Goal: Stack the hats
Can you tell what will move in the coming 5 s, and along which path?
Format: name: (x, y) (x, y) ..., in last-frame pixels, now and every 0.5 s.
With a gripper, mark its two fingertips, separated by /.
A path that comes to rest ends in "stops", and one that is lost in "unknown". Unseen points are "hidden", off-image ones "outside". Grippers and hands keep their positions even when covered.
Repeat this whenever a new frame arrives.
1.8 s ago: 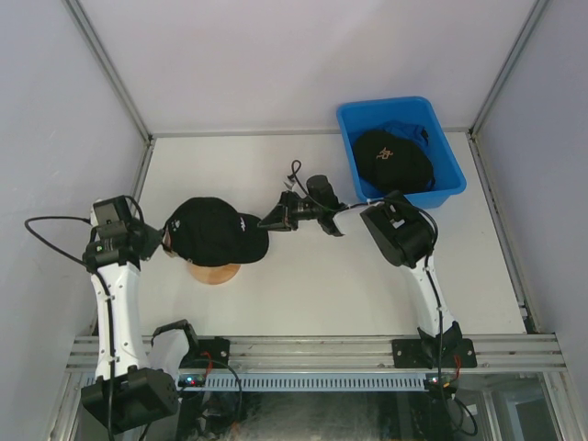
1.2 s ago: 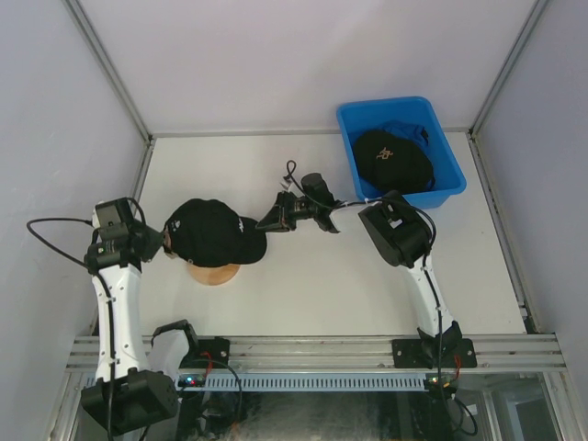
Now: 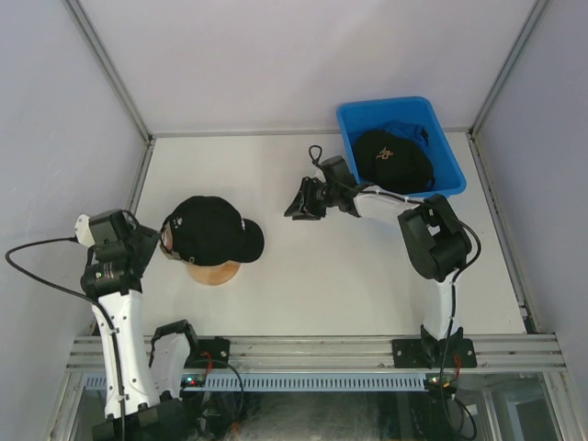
black cap with gold R logo: (393, 162) (393, 162) (393, 162) (393, 162) (393, 162) (395, 160) (399, 158) (403, 145) (397, 127) (342, 106) (274, 141)
robot's left gripper: (145, 253)/(153, 234) (134, 255)/(141, 235) (128, 233)/(135, 214) (142, 205)/(153, 188) (152, 197)/(164, 181) (153, 195)/(165, 179) (153, 195)/(166, 179) (160, 192)/(172, 177) (180, 169)/(191, 156) (216, 154)/(226, 142) (227, 149)/(233, 136)
robot's right gripper: (287, 214)/(294, 217) (294, 175)/(301, 178) (359, 111)/(372, 115) (401, 135)/(419, 143) (394, 153)/(411, 161) (398, 156)/(399, 156) (401, 145)/(402, 146) (408, 128)/(409, 129) (407, 113)/(407, 114) (358, 96)/(358, 96) (297, 129)/(297, 129)

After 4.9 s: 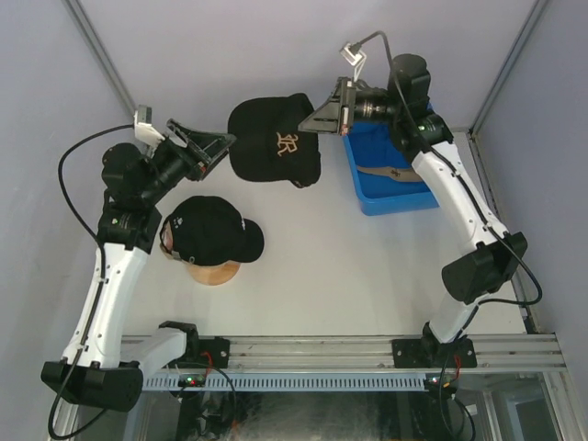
black cap with gold R logo: (276, 140) (264, 151) (266, 148) (262, 136) (264, 130) (264, 128) (266, 125) (270, 113) (276, 107) (267, 120) (256, 115)
robot's left gripper: (227, 149)/(233, 136) (227, 147)/(230, 139) (238, 145)/(238, 145) (227, 141)/(227, 141) (231, 140)/(231, 140) (229, 143)/(229, 143) (233, 143)/(233, 143) (235, 148)/(223, 137) (235, 132)/(219, 122) (244, 128)/(227, 124) (237, 129)/(237, 129)
robot's right gripper: (300, 126)/(301, 126) (288, 137)/(288, 136) (284, 132)/(284, 131) (306, 131)/(315, 133) (302, 162)/(308, 163) (280, 163)/(282, 165) (269, 156)/(269, 157) (274, 148)/(273, 148) (290, 137)/(289, 137) (290, 151)/(289, 151) (293, 144)/(289, 147)

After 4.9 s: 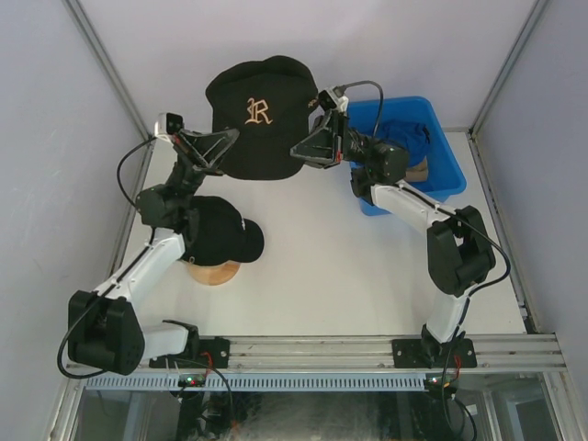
black cap with gold R logo: (262, 117) (205, 104) (206, 117) (200, 100) (204, 92) (204, 93) (196, 101) (201, 106) (228, 91) (234, 97) (222, 122)
robot's left gripper: (238, 129)/(238, 129) (205, 119)/(205, 119) (213, 125)/(213, 125) (207, 116)/(207, 116) (218, 119)/(218, 119) (220, 119)/(220, 119) (205, 119)/(205, 119) (212, 139)/(218, 138) (165, 157)/(166, 152) (156, 144)/(146, 135) (175, 128)/(152, 124)
robot's right gripper: (290, 150)/(288, 151) (293, 139)/(285, 149) (281, 147)/(274, 158) (273, 151)/(267, 169) (256, 144)/(252, 166) (241, 136)/(238, 161) (238, 134)/(237, 137) (254, 124)/(253, 126) (276, 116)/(275, 117) (283, 132)/(282, 133) (275, 155)/(274, 156)

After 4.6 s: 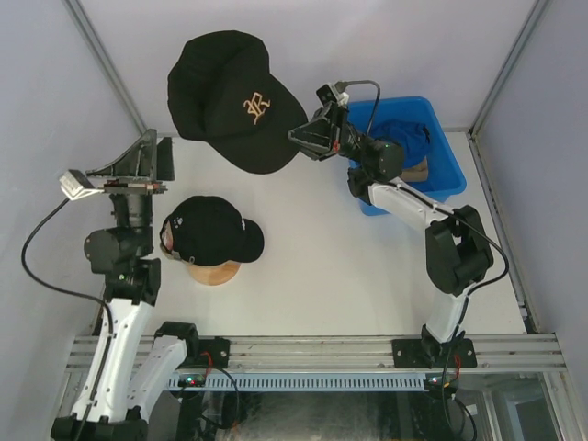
black cap with gold R logo: (233, 102) (218, 129) (211, 142) (207, 151) (202, 166) (202, 179) (206, 190) (210, 198) (213, 204) (216, 208) (216, 210)
robot's left gripper: (167, 136)/(153, 128) (170, 128)/(144, 127) (152, 132)/(151, 132) (155, 157)/(155, 157) (158, 177)/(158, 177) (180, 192)/(180, 192) (185, 209)/(185, 209) (192, 220)/(192, 219) (196, 227)/(197, 225) (192, 238)/(194, 232) (183, 247)/(187, 240)
robot's right gripper: (285, 136)/(284, 136) (270, 164)/(269, 164) (269, 171)/(268, 172) (269, 162)/(268, 163) (262, 157)/(260, 161) (257, 166)/(256, 167) (257, 176)/(257, 177) (260, 184)/(260, 185) (261, 192)/(260, 193) (260, 196)/(260, 197) (260, 197)/(260, 198)

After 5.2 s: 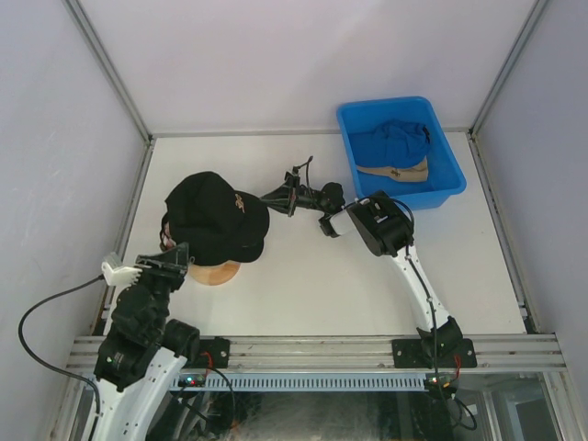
black cap with gold R logo: (216, 211) (216, 212) (217, 212) (217, 212) (217, 212) (217, 212) (216, 214) (216, 214) (213, 217) (210, 220) (207, 223)
robot's left gripper: (180, 250)/(184, 243) (165, 255)/(169, 244) (150, 248)/(155, 234) (148, 223)/(161, 204) (162, 225)/(172, 209) (156, 238)/(165, 222) (158, 233)/(166, 220) (163, 226)/(168, 218) (166, 220)/(166, 220) (156, 226)/(156, 226) (152, 237)/(152, 237)

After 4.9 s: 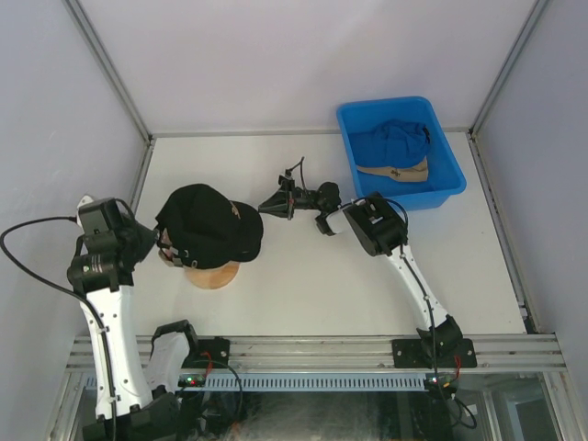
black cap with gold R logo: (207, 223) (206, 223) (205, 223) (205, 224) (206, 227) (207, 230) (208, 233) (210, 233) (221, 215) (227, 194) (226, 192)
black cap with white logo: (210, 235) (209, 234) (208, 234) (208, 234) (208, 235) (208, 237) (209, 240) (211, 240) (220, 221) (225, 201) (223, 198)
wooden hat stand: (210, 257) (209, 257) (209, 257) (209, 258) (209, 259) (209, 261) (210, 263) (212, 263) (220, 244) (223, 224) (222, 220)
pink cap: (206, 239) (205, 239) (205, 238) (205, 238) (205, 239) (206, 242) (206, 244) (208, 244) (217, 226) (221, 204) (220, 201)
robot's left gripper: (152, 235)/(152, 235) (154, 242)/(154, 242) (157, 242)/(157, 242) (159, 242)/(159, 242) (159, 242)/(159, 242) (161, 252)/(161, 252) (164, 256)/(164, 256) (173, 256)/(173, 256) (184, 237)/(184, 237) (181, 198)/(181, 198) (176, 182)/(176, 182)
robot's right gripper: (260, 207)/(260, 208) (262, 208)/(262, 211) (253, 203)/(253, 208) (242, 207)/(242, 208) (246, 211)/(246, 212) (246, 217)/(246, 218) (244, 222)/(244, 223) (247, 226)/(247, 226) (257, 213)/(257, 213) (265, 197)/(265, 198) (267, 192)/(267, 193)

